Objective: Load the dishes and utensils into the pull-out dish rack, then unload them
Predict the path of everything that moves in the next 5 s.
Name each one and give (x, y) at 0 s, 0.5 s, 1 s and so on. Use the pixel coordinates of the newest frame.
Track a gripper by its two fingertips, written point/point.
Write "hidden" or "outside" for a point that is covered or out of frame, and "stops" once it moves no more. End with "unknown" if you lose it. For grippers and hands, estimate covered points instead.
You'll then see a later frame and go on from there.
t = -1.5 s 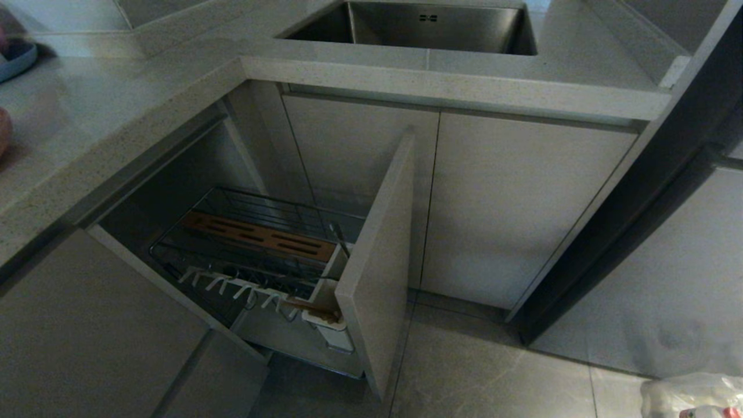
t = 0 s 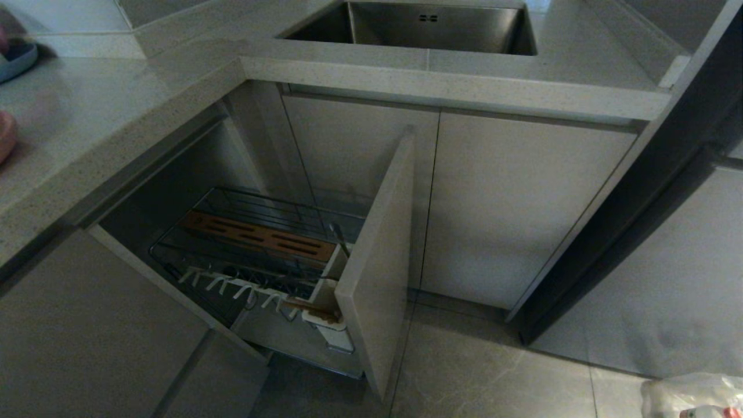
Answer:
robot's left gripper: outside outside (72, 28)/(73, 26) (238, 140)/(239, 139) (298, 185)/(299, 185) (316, 220)/(317, 220) (317, 218)/(318, 219) (317, 218)/(326, 220) (309, 216)/(344, 227) (318, 223)/(360, 236) (321, 225)/(365, 239)

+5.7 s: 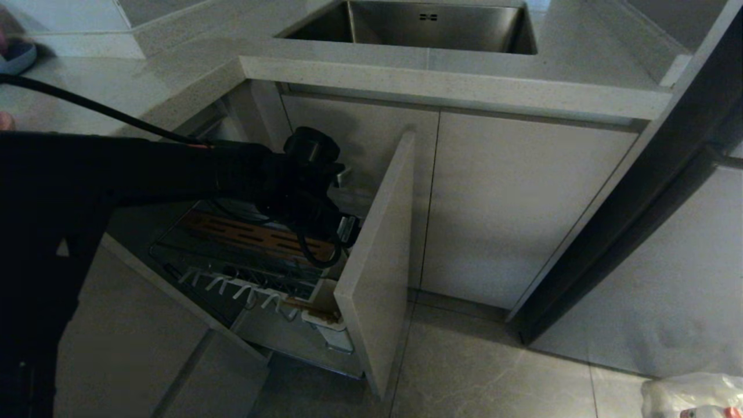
metal spoon: (345, 250) (345, 250) (347, 251) (347, 247) (346, 241) (345, 236) (343, 228) (333, 211) (300, 174) (180, 114) (56, 75)
robot's left gripper: (322, 227)/(367, 241) (335, 231)/(352, 236) (340, 233)/(346, 235) (337, 221)/(344, 223) (335, 209)/(342, 211) (334, 205)/(341, 207) (330, 195)/(337, 196) (319, 177)/(327, 178) (270, 126)/(279, 126) (101, 24)/(111, 19) outside

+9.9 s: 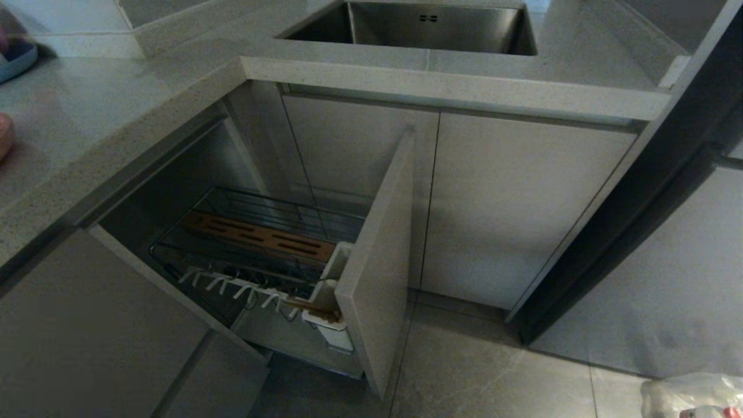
robot's left gripper: outside outside outside outside outside (131, 94)/(133, 93) (238, 212)/(240, 212) (267, 257)/(268, 256) (268, 286)/(300, 273) (272, 306)/(323, 283) (275, 313)/(330, 286)

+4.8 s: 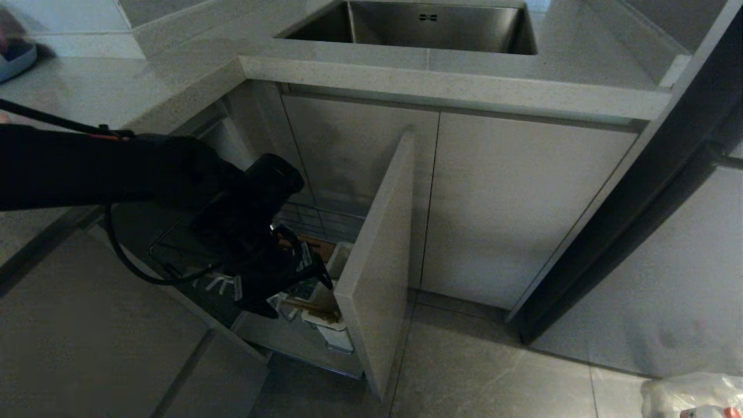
robot's left gripper: (273, 310)/(327, 284) (275, 316)/(332, 289) (274, 316)/(332, 288) (279, 298)/(334, 264) (282, 270)/(333, 234) (286, 262)/(337, 225) (279, 272)/(334, 238) (287, 279)/(341, 245) (300, 262)/(350, 225) (297, 253)/(347, 215) (247, 285)/(310, 249)

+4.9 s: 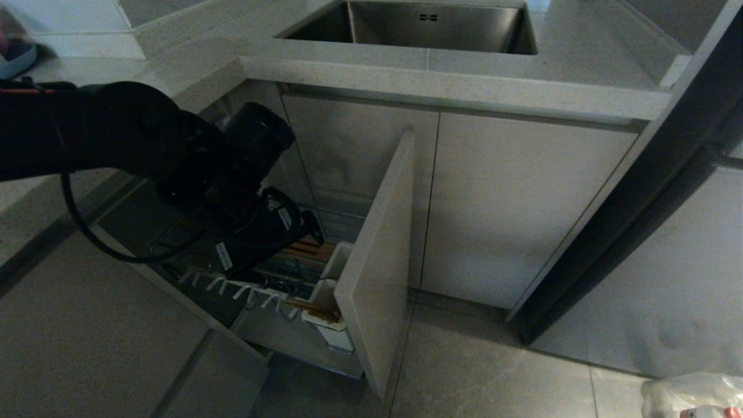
wooden chopstick: (316, 309) (316, 309) (316, 309) (316, 309) (317, 309) (319, 310) (320, 310) (316, 286) (312, 263) (296, 247) (264, 226)
robot's left gripper: (256, 273)/(318, 238) (249, 309)/(313, 270) (261, 320)/(322, 280) (271, 321)/(329, 282) (272, 324)/(331, 284) (288, 314)/(316, 295) (301, 305)/(304, 302) (300, 267)/(304, 265) (292, 240)/(295, 237) (270, 224)/(274, 221) (229, 204)/(233, 201)

